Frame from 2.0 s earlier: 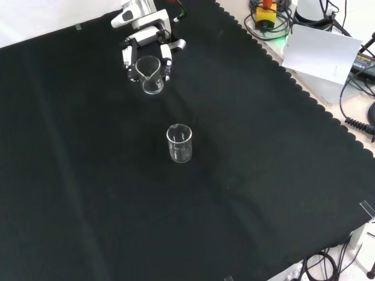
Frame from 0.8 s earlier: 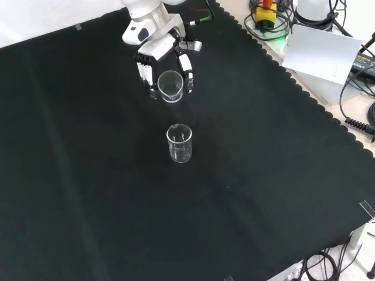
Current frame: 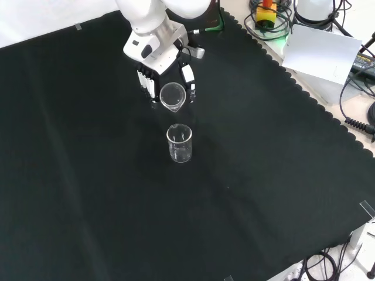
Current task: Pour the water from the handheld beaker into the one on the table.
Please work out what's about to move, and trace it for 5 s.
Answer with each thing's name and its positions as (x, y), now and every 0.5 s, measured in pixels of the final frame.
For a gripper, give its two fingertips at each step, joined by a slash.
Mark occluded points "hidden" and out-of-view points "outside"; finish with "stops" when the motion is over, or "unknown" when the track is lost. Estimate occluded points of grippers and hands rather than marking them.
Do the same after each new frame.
clear glass beaker: (173, 97) (173, 101) (175, 103) (175, 104) (175, 105) (176, 105) (176, 105) (177, 105) stops
robot gripper: (154, 107)/(192, 101) (155, 112)/(193, 104) (156, 115)/(194, 105) (157, 117)/(195, 107) (157, 117)/(195, 107) (158, 118)/(196, 107) (158, 118)/(196, 107) (159, 119)/(197, 107) stops

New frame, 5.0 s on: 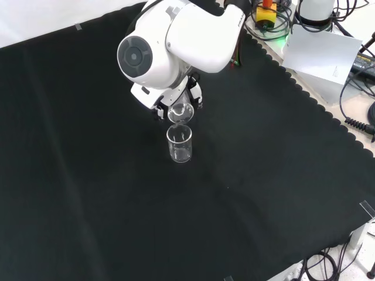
clear glass beaker: (179, 107) (180, 107) (180, 107) (180, 107) (182, 109) (183, 110) stops

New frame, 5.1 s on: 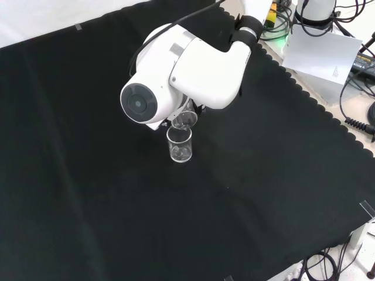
clear glass beaker: (183, 112) (183, 110) (182, 109) (182, 108) (182, 108) (182, 108) (182, 107) (181, 104) (178, 98) (170, 92) (164, 88)
robot gripper: (165, 125)/(203, 112) (164, 123)/(203, 110) (163, 122)/(202, 108) (163, 121)/(202, 107) (163, 121)/(202, 107) (163, 120)/(203, 107) (163, 120)/(203, 107) (161, 117)/(202, 104) (157, 111)/(199, 99) (151, 105)/(191, 94) (145, 100)/(185, 90)

